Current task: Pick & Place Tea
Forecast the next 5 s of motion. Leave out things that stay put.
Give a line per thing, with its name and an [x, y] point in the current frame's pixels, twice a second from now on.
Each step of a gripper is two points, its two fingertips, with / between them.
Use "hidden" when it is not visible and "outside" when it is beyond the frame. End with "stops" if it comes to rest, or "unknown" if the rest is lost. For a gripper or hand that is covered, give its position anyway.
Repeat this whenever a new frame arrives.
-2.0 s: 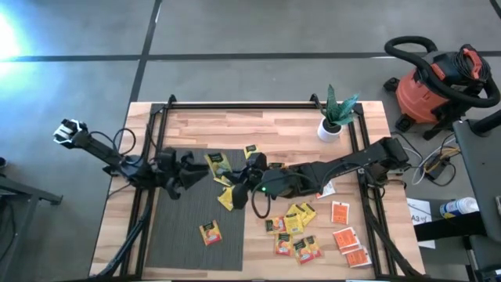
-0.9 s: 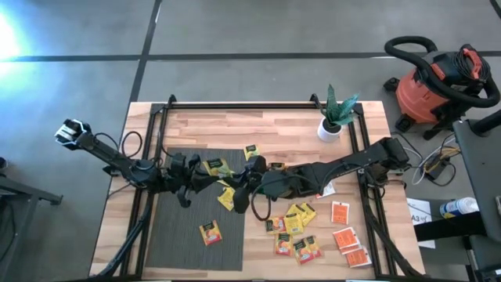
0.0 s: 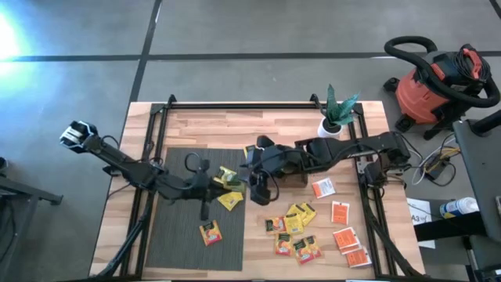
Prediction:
green tea packet: [232, 185] [235, 182] [238, 183] [239, 183] [239, 183] [242, 179] [248, 173] [254, 167] [255, 164] [256, 163] [256, 159]
robot's left gripper: [233, 190]/[233, 191] [239, 185]/[239, 186] [243, 186]/[243, 187] [243, 186]/[243, 187] [243, 186]/[243, 187] [241, 183]/[242, 186] [233, 179]/[235, 185] [225, 181]/[228, 187] stops
robot's right gripper: [240, 178]/[241, 167] [246, 185]/[247, 174] [246, 184]/[247, 173] [249, 185]/[250, 177] [250, 183]/[251, 179] [250, 177]/[250, 177] [252, 164]/[252, 164] [257, 169]/[257, 169] [259, 168]/[259, 168] [265, 170]/[265, 170] [265, 168]/[265, 168]

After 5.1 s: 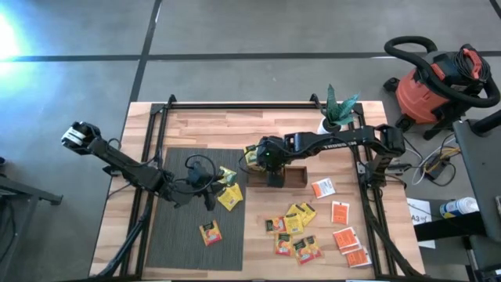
green tea packet: [255, 158] [256, 161] [256, 165] [257, 168] stops
robot's left gripper: [224, 178]/[227, 184] [224, 178]/[227, 184] [223, 178]/[227, 184] [223, 178]/[227, 184] [226, 181]/[230, 185] [225, 144]/[229, 145] [240, 147]/[240, 147] [246, 147]/[246, 147] [244, 149]/[245, 149] [246, 143]/[246, 143] [251, 148]/[251, 148]
robot's right gripper: [264, 167]/[264, 167] [263, 170]/[263, 170] [261, 169]/[261, 169] [259, 168]/[260, 164] [255, 155]/[258, 149] [259, 137]/[262, 135] [260, 140]/[260, 140] [261, 138]/[261, 138] [263, 134]/[263, 134] [265, 143]/[270, 142] [268, 147]/[273, 146]

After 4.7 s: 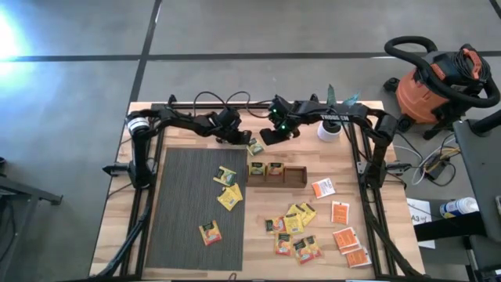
green tea packet: [254, 146] [257, 148] [260, 149] [263, 151] [264, 152] [264, 153] [264, 154] [262, 154] [259, 147] [255, 146] [249, 153]
robot's left gripper: [247, 143]/[247, 143] [253, 147]/[253, 147] [257, 150]/[257, 150] [254, 152]/[254, 152] [254, 153]/[254, 153] [255, 153]/[255, 153] [257, 156]/[257, 156] [257, 151]/[257, 151] [241, 134]/[241, 134] [232, 142]/[232, 142] [243, 151]/[243, 151]
robot's right gripper: [267, 145]/[272, 144] [272, 152]/[278, 151] [272, 153]/[277, 153] [269, 151]/[274, 152] [270, 153]/[275, 153] [268, 156]/[273, 157] [265, 157]/[268, 157] [267, 152]/[267, 152] [268, 139]/[268, 139] [257, 152]/[257, 152] [254, 155]/[254, 155]

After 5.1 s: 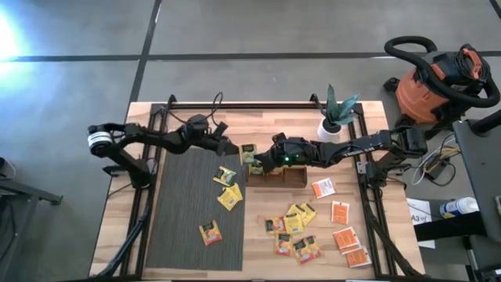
green tea packet: [248, 154] [250, 160] [258, 165] [256, 172] [255, 172] stops
robot's left gripper: [246, 151]/[246, 151] [247, 157]/[247, 157] [245, 157]/[245, 157] [245, 158]/[245, 158] [244, 159]/[244, 159] [244, 159]/[244, 159] [244, 160]/[244, 160] [239, 159]/[239, 159] [230, 159]/[230, 159] stops
robot's right gripper: [254, 156]/[254, 156] [257, 161]/[257, 161] [263, 169]/[263, 169] [259, 174]/[259, 174] [263, 174]/[263, 174] [257, 176]/[259, 175] [257, 175]/[260, 172] [257, 163]/[258, 161] [250, 164]/[252, 161] [251, 171]/[253, 167] [252, 170]/[252, 169]

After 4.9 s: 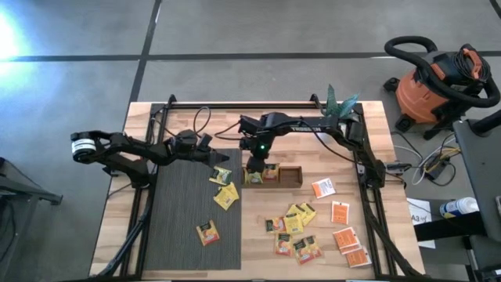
robot's right gripper: [252, 171]/[252, 170] [253, 158]/[253, 158] [253, 165]/[253, 165] [255, 168]/[255, 168] [253, 172]/[253, 172] [254, 168]/[254, 168] [254, 167]/[254, 167] [256, 174]/[257, 169] [256, 172]/[258, 166] [257, 168]/[258, 163] [256, 167]/[258, 157]

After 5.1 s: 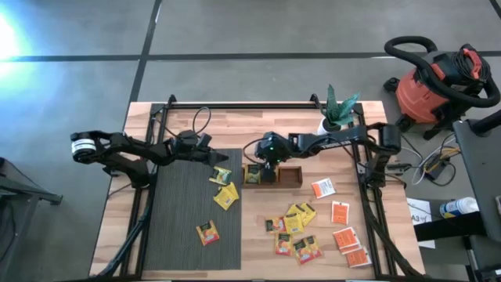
green tea packet: [252, 171] [252, 171] [252, 171] [252, 171] [252, 171] [252, 171] [255, 171] [258, 172] [261, 172] stops
wooden tea box: [272, 177] [272, 177] [272, 177] [272, 177] [272, 177] [272, 177] [274, 178] [277, 178] [280, 179] stops
orange and yellow tea packet: [271, 171] [271, 171] [271, 171] [271, 171] [271, 171] [271, 171] [273, 172] [277, 173] [279, 173] stops
robot's left gripper: [229, 158]/[229, 158] [228, 159]/[228, 159] [228, 159]/[228, 159] [214, 173]/[214, 173] [208, 170]/[211, 170] [213, 170]/[218, 170] [212, 171]/[217, 171] [221, 173]/[226, 174] [218, 174]/[222, 175] [220, 172]/[225, 173] [219, 175]/[223, 177]
robot's right gripper: [255, 169]/[256, 159] [255, 176]/[256, 166] [249, 172]/[249, 164] [249, 160]/[250, 151] [252, 162]/[253, 153] [256, 164]/[256, 155] [254, 164]/[254, 155] [254, 164]/[254, 155] [248, 166]/[249, 159] [236, 163]/[238, 157] [231, 183]/[234, 177]

